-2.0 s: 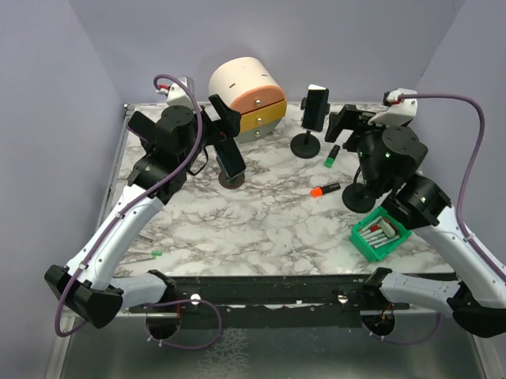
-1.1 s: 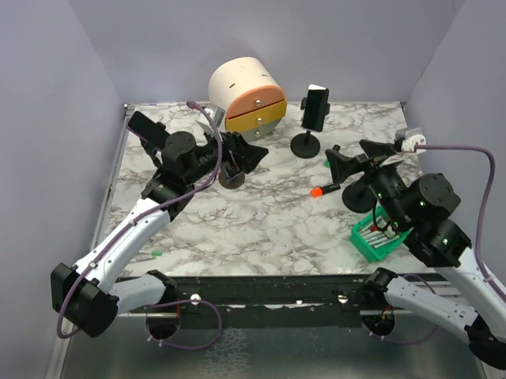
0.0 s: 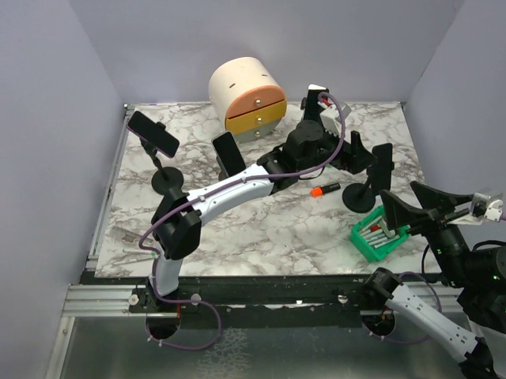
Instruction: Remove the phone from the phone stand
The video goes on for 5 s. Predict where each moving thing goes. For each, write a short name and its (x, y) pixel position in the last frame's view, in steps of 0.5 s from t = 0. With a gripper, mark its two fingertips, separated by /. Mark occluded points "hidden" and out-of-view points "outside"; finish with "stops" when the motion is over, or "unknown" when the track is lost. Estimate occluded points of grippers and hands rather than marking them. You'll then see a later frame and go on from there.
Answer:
black phone: (381, 167) (381, 167) (381, 167) (381, 167) (381, 167) (381, 167) (381, 167) (379, 168) (344, 175) (309, 182) (283, 188)
black round-base phone stand: (365, 188) (365, 188) (365, 188) (365, 188) (365, 188) (365, 188) (365, 188) (364, 189) (329, 193) (294, 198) (269, 203)
robot's left gripper: (357, 149)/(375, 157) (367, 148)/(386, 156) (368, 152)/(386, 159) (371, 152)/(385, 155) (376, 153)/(385, 155) (378, 156)/(383, 157) (381, 157)/(381, 157) (381, 155)/(381, 155) (373, 143)/(373, 143) (310, 167)/(310, 167) (282, 175)/(282, 175)
robot's right gripper: (382, 188)/(410, 179) (385, 190)/(413, 181) (388, 189)/(415, 181) (388, 189)/(415, 182) (387, 190)/(414, 183) (387, 190)/(414, 184) (387, 190)/(414, 184) (398, 188)/(424, 182) (390, 186)/(416, 178) (355, 179)/(380, 163) (322, 182)/(346, 166)

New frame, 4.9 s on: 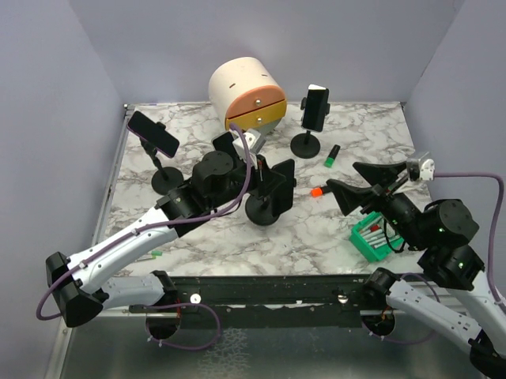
black phone: (283, 187) (283, 190) (283, 194) (282, 197) stops
black round-base phone stand: (268, 201) (272, 206) (277, 212) (277, 217) stops
robot's left gripper: (284, 176)/(285, 176) (275, 171)/(275, 171) (284, 182)/(284, 182) (282, 188)/(282, 188) (275, 180)/(286, 189) (241, 153)/(263, 163) (221, 155)/(247, 163) (209, 157)/(236, 160) (224, 162)/(249, 170) (239, 169)/(261, 181) (241, 170)/(262, 182)
robot's right gripper: (328, 178)/(352, 162) (326, 186)/(349, 170) (324, 189)/(347, 174) (324, 189)/(347, 174) (323, 188)/(346, 174) (317, 164)/(346, 161) (339, 121)/(367, 131) (333, 160)/(358, 159) (315, 187)/(337, 174) (291, 202)/(312, 185) (284, 214)/(307, 200)

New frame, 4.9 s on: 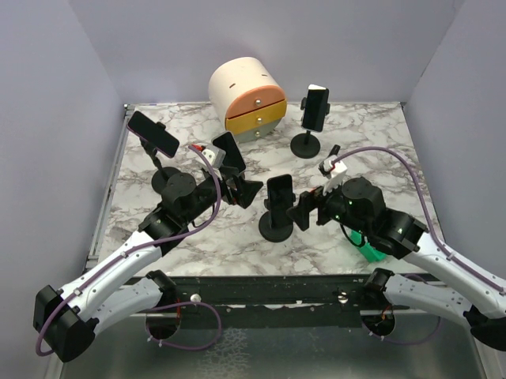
robot's right gripper: (287, 211)/(311, 197) (278, 217)/(302, 204) (271, 221)/(297, 209) (269, 220)/(296, 210) (267, 216)/(293, 208) (268, 219)/(295, 211) (267, 218)/(294, 211) (268, 217)/(294, 210) (271, 216)/(292, 210) (270, 217)/(295, 209) (270, 214)/(296, 206)

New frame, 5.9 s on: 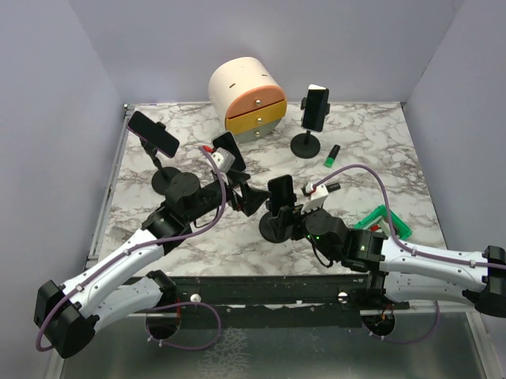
robot's left gripper: (253, 176)/(271, 192) (260, 184)/(274, 196) (263, 198)/(273, 206) (271, 202)/(276, 206) (273, 205)/(275, 206) (268, 208)/(270, 210) (267, 210)/(269, 211) (266, 209)/(267, 211) (266, 210)/(267, 212) (267, 208)/(272, 215) (271, 209)/(272, 211)

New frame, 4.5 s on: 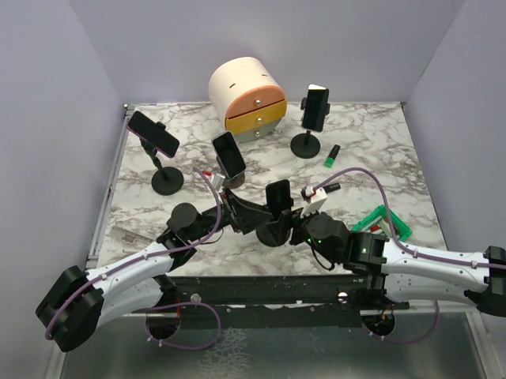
robot's right gripper: (268, 223)/(288, 216) (268, 223)/(288, 216) (267, 230)/(291, 217) (272, 200)/(300, 190) (269, 190)/(297, 181) (263, 192)/(290, 182) (257, 198)/(283, 186) (257, 195)/(283, 184) (259, 197)/(285, 186) stops

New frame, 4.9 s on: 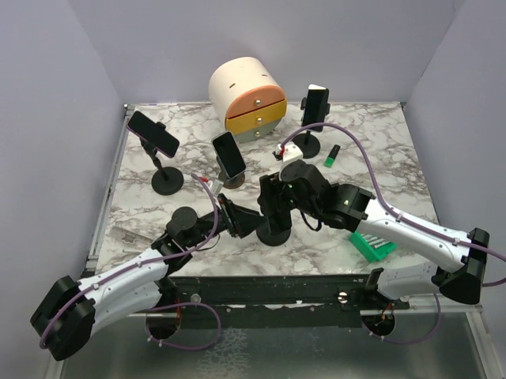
black phone: (277, 206) (277, 206) (276, 206) (274, 207) (270, 208) (269, 210) (270, 212) (270, 214) (270, 216) (268, 216) (279, 206)
robot's right gripper: (261, 198)/(283, 189) (261, 198)/(283, 189) (261, 198)/(283, 189) (258, 197)/(281, 189) (255, 197)/(277, 190) (256, 197)/(277, 192) (258, 198)/(278, 193) (259, 201)/(278, 195) (259, 207)/(276, 199) (255, 208)/(271, 199) (262, 196)/(276, 184)

